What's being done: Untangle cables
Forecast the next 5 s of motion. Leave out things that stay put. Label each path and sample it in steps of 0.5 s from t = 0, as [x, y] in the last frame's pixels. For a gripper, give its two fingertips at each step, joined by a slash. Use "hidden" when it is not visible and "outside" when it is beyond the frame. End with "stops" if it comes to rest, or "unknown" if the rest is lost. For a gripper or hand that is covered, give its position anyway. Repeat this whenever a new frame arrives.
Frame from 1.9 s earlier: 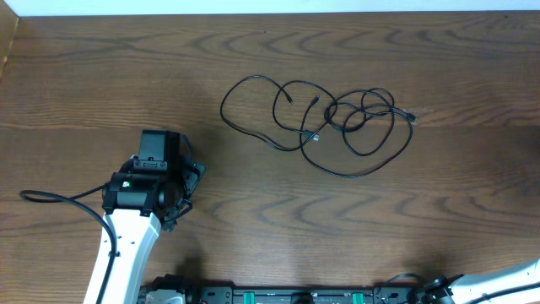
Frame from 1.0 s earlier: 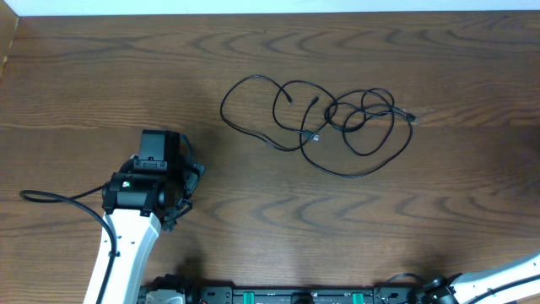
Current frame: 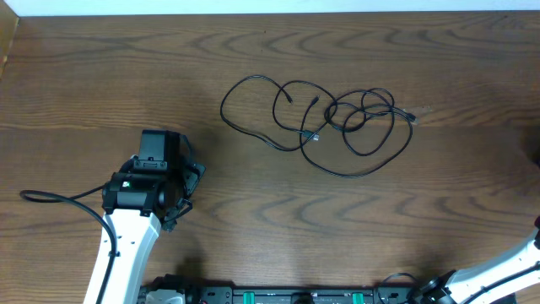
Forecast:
short black cable: [283, 114] [283, 114] [283, 114] [283, 114] [283, 114] [283, 117] [280, 119] [266, 116] [260, 115] [260, 116] [254, 115]
long black cable: [360, 127] [360, 127] [360, 127] [360, 127] [360, 127] [359, 132] [353, 136] [324, 138] [313, 139] [313, 139] [304, 135]
robot's right gripper: outside outside outside [406, 72]/[440, 83] [312, 110]/[339, 113] [321, 123]/[333, 123] [325, 118]/[325, 118] [303, 98]/[303, 98] [288, 108]/[301, 104] [263, 131]/[278, 128] [254, 129]/[254, 129]

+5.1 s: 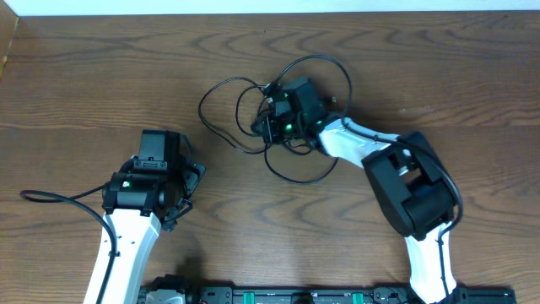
short black cable: [252, 115] [266, 121] [280, 127] [288, 130] [293, 131] [298, 133] [300, 134] [298, 139] [291, 146] [287, 148] [286, 149]
long black cable: [301, 134] [306, 123] [310, 112] [314, 111] [317, 115] [320, 120] [321, 122] [322, 126] [324, 135] stops
robot's left gripper: [169, 209]/[191, 172] [169, 209]/[191, 172] [169, 209]/[191, 171] [169, 198]/[191, 160] [204, 162]/[234, 139] [265, 147]/[300, 165] [299, 154]/[333, 178] [308, 156]/[331, 173] [306, 158]/[330, 175] [282, 153]/[309, 168] [287, 179]/[308, 202]
robot's right gripper: [255, 125]/[255, 125] [281, 77]/[281, 77] [293, 88]/[293, 88] [315, 82]/[315, 82] [326, 81]/[326, 81] [328, 81]/[329, 81] [328, 82]/[330, 81] [329, 82]/[331, 81] [333, 87]/[339, 85] [340, 138]/[348, 137] [354, 128]/[372, 129]

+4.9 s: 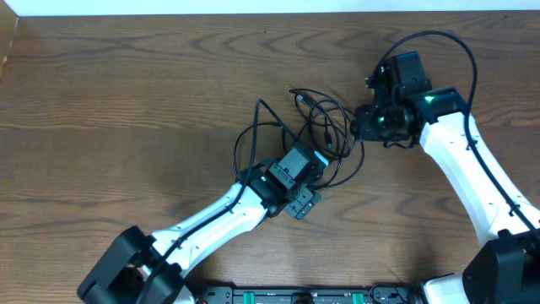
short black cable: [286, 149] [286, 149] [283, 148] [276, 147] [272, 150] [257, 148] [241, 146] [214, 148] [197, 152] [220, 150] [239, 149]
long black cable: [324, 136] [324, 136] [323, 134] [318, 128] [319, 134] [330, 134] [341, 135] [362, 141] [384, 149] stops
robot's left gripper: [287, 177]/[310, 200] [291, 182]/[307, 202] [303, 190]/[304, 191] [299, 162]/[300, 163] [295, 163]/[296, 164] [267, 169]/[268, 170] [185, 144]/[187, 144] [140, 149]/[141, 148] [132, 140]/[133, 139] [214, 124]/[216, 123] [219, 135]/[221, 134]
robot's right gripper: [352, 128]/[370, 129] [355, 128]/[373, 129] [355, 129]/[373, 130] [349, 129]/[368, 131] [311, 125]/[330, 123] [333, 128]/[347, 129] [398, 127]/[412, 132] [422, 140]/[439, 146] [438, 139]/[456, 149] [428, 136]/[450, 149] [406, 130]/[428, 142]

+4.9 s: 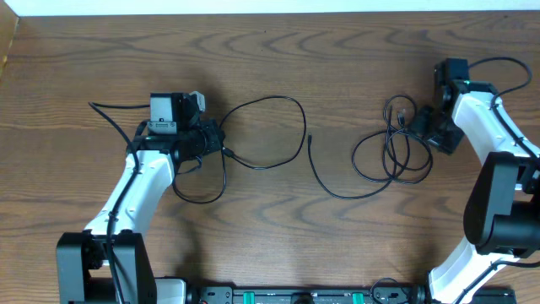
short black cable: [239, 149] [238, 149] [238, 149] [237, 149] [234, 155] [234, 155] [234, 155] [229, 153] [218, 151] [216, 154] [226, 160]
long black cable: [384, 152] [375, 149] [366, 146] [358, 143] stops
robot's left gripper: [221, 134]/[222, 134] [214, 135]/[216, 134] [214, 135]/[215, 134] [215, 135]/[218, 133] [205, 143]/[229, 126] [234, 139]/[266, 146] [246, 144]/[273, 168] [254, 162]/[273, 181] [269, 154]/[270, 154] [245, 138]/[246, 138] [264, 121]/[265, 122]
robot's right gripper: [417, 134]/[439, 147] [353, 105]/[379, 111] [370, 123]/[408, 127] [336, 117]/[372, 124] [338, 124]/[374, 131] [346, 125]/[385, 132] [359, 125]/[400, 131] stops

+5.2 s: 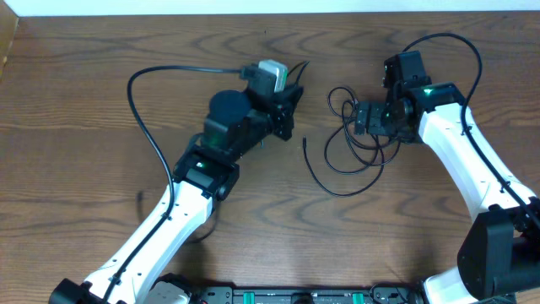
short black cable: [229, 162] [228, 162] [227, 161] [226, 160] [226, 166] [227, 172] [224, 175] [219, 173] [219, 174] [219, 175] [222, 172]
robot's left gripper: [300, 85]/[301, 86] [277, 67]/[279, 67] [233, 114]/[234, 114] [241, 34]/[243, 34] [247, 90]/[249, 90] [247, 101]/[248, 101] [224, 73]/[225, 73] [212, 72]/[213, 72] [212, 77]/[213, 77] [213, 82]/[214, 81] [213, 82]/[214, 81]
robot's right gripper: [359, 124]/[400, 131] [374, 122]/[414, 132] [374, 122]/[414, 132] [368, 125]/[408, 137] [366, 138]/[404, 150] [316, 160]/[336, 153] [273, 214]/[291, 189] [265, 227]/[279, 200] [260, 227]/[268, 211] [266, 222]/[269, 216] [262, 224]/[269, 210]

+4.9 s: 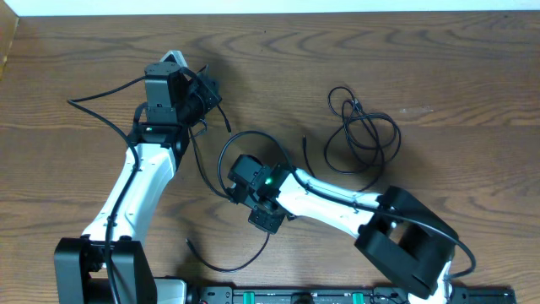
short black cable: [219, 175] [238, 161] [257, 148] [281, 123] [311, 89] [338, 108] [344, 124] [344, 138] [344, 142] [344, 144] [339, 144]
robot's left gripper: [213, 82]/[214, 81] [213, 85]/[214, 84] [241, 111]/[243, 110] [278, 126]/[279, 127] [317, 62]/[318, 64] [351, 77]/[352, 78] [339, 105]/[340, 106] [336, 110]/[338, 111] [323, 130]/[324, 131] [333, 139]/[334, 140] [336, 142]/[337, 143]
robot's right gripper: [263, 225]/[269, 213] [268, 215]/[268, 215] [294, 160]/[294, 160] [304, 113]/[304, 113] [348, 56]/[348, 56] [423, 62]/[425, 62] [363, 107]/[377, 122] [355, 117]/[360, 126] [357, 110]/[357, 110] [344, 113]/[345, 115] [336, 117]/[336, 117]

